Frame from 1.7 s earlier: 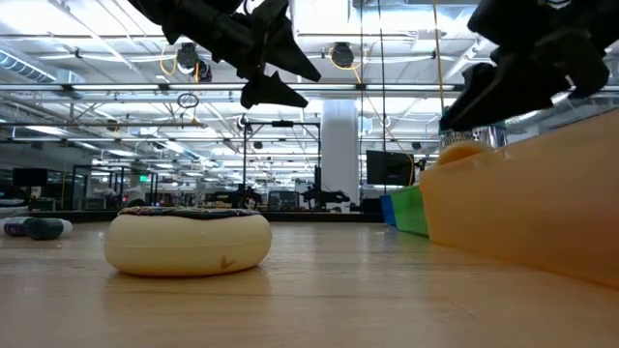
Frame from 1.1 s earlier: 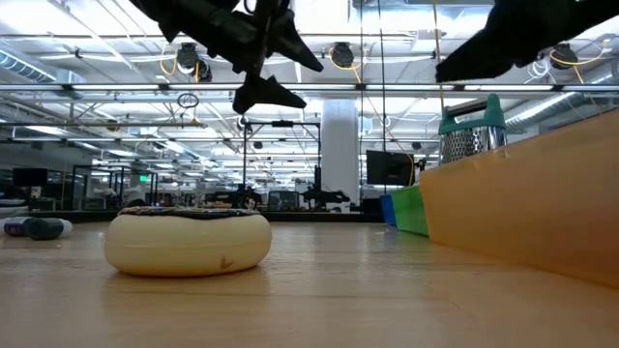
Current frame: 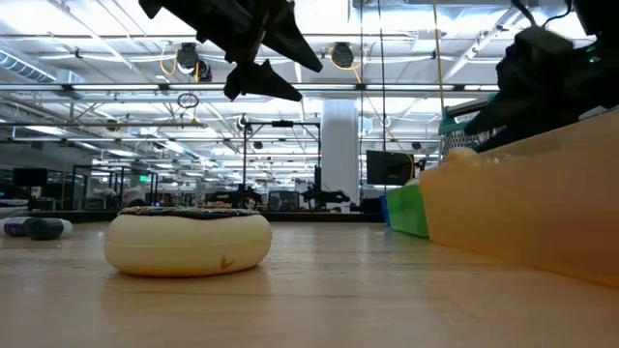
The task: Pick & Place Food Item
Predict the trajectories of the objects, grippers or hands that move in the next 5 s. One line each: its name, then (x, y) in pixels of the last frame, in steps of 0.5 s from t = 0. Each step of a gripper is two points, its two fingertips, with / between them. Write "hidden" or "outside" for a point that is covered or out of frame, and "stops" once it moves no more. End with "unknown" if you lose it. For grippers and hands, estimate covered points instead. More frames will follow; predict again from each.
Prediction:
chocolate-frosted toy donut: (188, 242) (188, 242) (188, 242) (188, 242) (188, 242) (188, 242) (188, 242) (186, 242) (179, 242) (172, 243) (174, 239)
tan toy pastry: (449, 177) (438, 190) (434, 195) stops
robot's left gripper: (300, 95)/(318, 67) (300, 97)/(318, 70) (300, 97)/(318, 71) (299, 97)/(317, 72) (299, 98)/(317, 73) (299, 98)/(317, 73) (261, 92)/(240, 41) (189, 202)/(147, 184) (152, 214)/(91, 201) (202, 143)/(134, 161) (201, 224)/(103, 269)
robot's right gripper: (461, 142)/(467, 162) (470, 99)/(459, 126) (443, 120)/(444, 135) (467, 155)/(479, 163) (433, 174)/(445, 184) (407, 150)/(415, 164) (417, 106)/(416, 124) (404, 41)/(395, 60) (414, 21)/(401, 42) (415, 19)/(402, 41) (414, 29)/(402, 50)

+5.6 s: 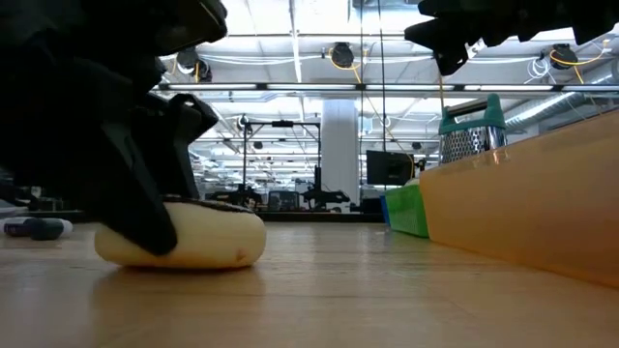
chocolate-frosted toy donut: (180, 233) (225, 125) (319, 78) (344, 60) (347, 56) (346, 54) (345, 53) (348, 55) (404, 102) (440, 152) (441, 175)
robot's left gripper: (203, 229)/(177, 236) (238, 126)/(231, 122) (330, 68)/(329, 55) (351, 51)/(352, 35) (352, 44)/(353, 27) (349, 43)/(349, 25) (349, 43)/(350, 25) (340, 28)/outside (292, 73)/(305, 61) (283, 97)/(295, 88) (283, 97)/(296, 86)
robot's right gripper: (412, 25)/(399, 45) (412, 25)/(399, 46) (415, 35)/(402, 54) (397, 59)/(388, 67) (361, 70)/(355, 72) (353, 66)/(347, 66) (360, 54)/(352, 56) (360, 60)/(358, 61) (401, 92)/(401, 93) (442, 148)/(442, 147) (444, 174)/(445, 174)

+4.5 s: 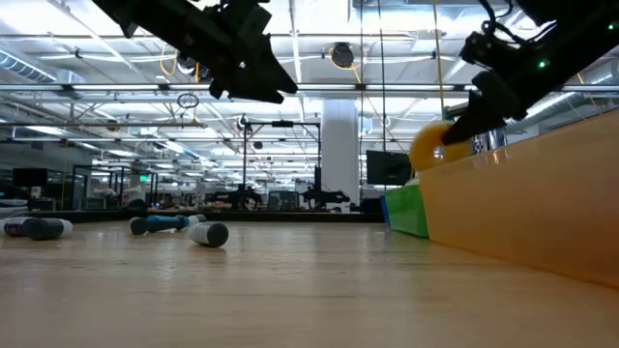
chocolate-frosted toy donut: (440, 152) (441, 175) (441, 178) (444, 176) stops
robot's left gripper: (283, 97)/(295, 88) (283, 97)/(296, 86) (283, 98)/(296, 86) (282, 99)/(296, 87) (261, 117)/(272, 106) (49, 179)/(52, 182) (1, 203)/outside (10, 232)/outside (5, 237)/outside (17, 239)/outside (15, 240)/(1, 244)
robot's right gripper: (442, 148)/(442, 147) (444, 174)/(445, 174) (447, 183)/(449, 181) (457, 176)/(455, 178) (446, 115)/(444, 125) (430, 97)/(428, 103) (431, 96)/(429, 102) (431, 95)/(428, 101) (431, 95)/(428, 101) (431, 100)/(428, 105) (432, 104)/(429, 110)

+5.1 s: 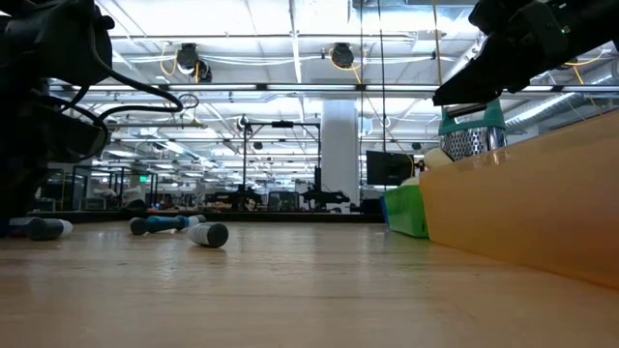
purple marker with white cap: (18, 226) (118, 158) (207, 103) (293, 53) (310, 41) (310, 29) (311, 17) (308, 20) (304, 29) (305, 27) (306, 22)
robot's left gripper: (12, 240)/(3, 243) (93, 184)/(87, 185) (269, 43)/(268, 35) (309, 52)/(307, 40) (311, 55)/(310, 43) (310, 46)/(309, 32) (309, 38)/(307, 23) (302, 50)/(302, 36) (294, 39)/(294, 21) (302, 41)/(303, 23) (301, 37)/(302, 18)
robot's right gripper: (432, 104)/(429, 110) (424, 87)/(422, 94) (394, 57)/(388, 66) (348, 65)/(340, 59) (307, 65)/(295, 50) (300, 67)/(295, 55) (303, 56)/(299, 46) (312, 26)/(305, 13) (312, 54)/(298, 36) (310, 47)/(298, 31) (308, 44)/(299, 33)

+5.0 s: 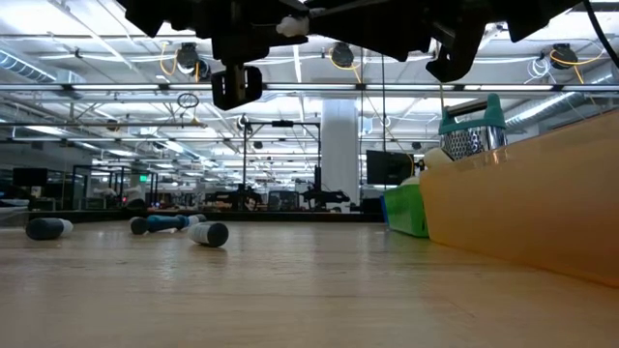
purple marker with white cap: (306, 22) (304, 22) (309, 28) (323, 36) (360, 63) (399, 104) hidden hidden hidden hidden hidden
dark green marker with white cap: (49, 229) (49, 229) (49, 229) (49, 229) (49, 229) (49, 229) (49, 229) (49, 229) (49, 229) (44, 229) (31, 229)
robot's left gripper: (301, 37)/(302, 18) (302, 30)/(302, 11) (304, 42)/(303, 19) (318, 34)/outside (299, 66)/(295, 31) (261, 83)/(260, 56) (225, 66)/(226, 40) (226, 73)/(229, 46) (218, 92)/(218, 63) (50, 182)/(82, 160) (14, 241)/(62, 230)
robot's right gripper: (308, 44)/(299, 33) (307, 43)/(302, 36) (308, 46)/(303, 41) (310, 56)/(305, 52) (349, 71)/(348, 71) (409, 135)/(411, 135) (433, 177)/(436, 178) (422, 165)/(430, 167) (404, 117)/(409, 125) (405, 106)/(409, 112) (405, 109)/(409, 114)

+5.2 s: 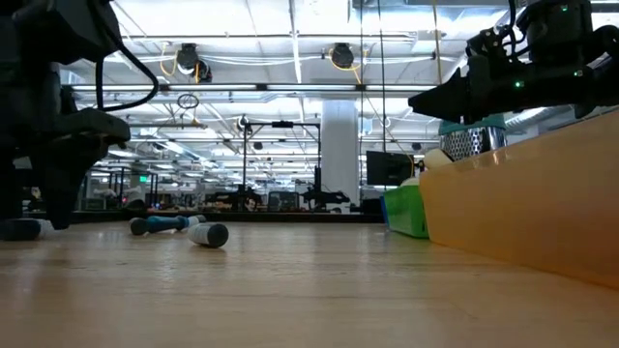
dark green marker with white cap: (25, 229) (24, 229) (22, 229) (20, 229) (73, 197) (142, 142) (255, 26) (272, 21) (290, 16) (300, 21) (303, 26)
robot's left gripper: (5, 249)/(55, 240) outside/(20, 243) outside/(23, 243) outside/(19, 244) (16, 241)/(29, 239) (145, 158)/(149, 154) (261, 37)/(259, 28) (263, 61)/(260, 50) (275, 40)/(272, 27) (304, 21)/(301, 6) (304, 38)/(301, 24)
robot's right gripper: (405, 109)/(409, 114) (405, 110)/(409, 115) (405, 110)/(409, 115) (405, 110)/(409, 115) (405, 110)/(409, 115) (405, 108)/(405, 112) (357, 66)/(353, 60) (311, 46)/(306, 38) (308, 47)/(299, 39) (310, 52)/(300, 44) (317, 46)/(304, 39)

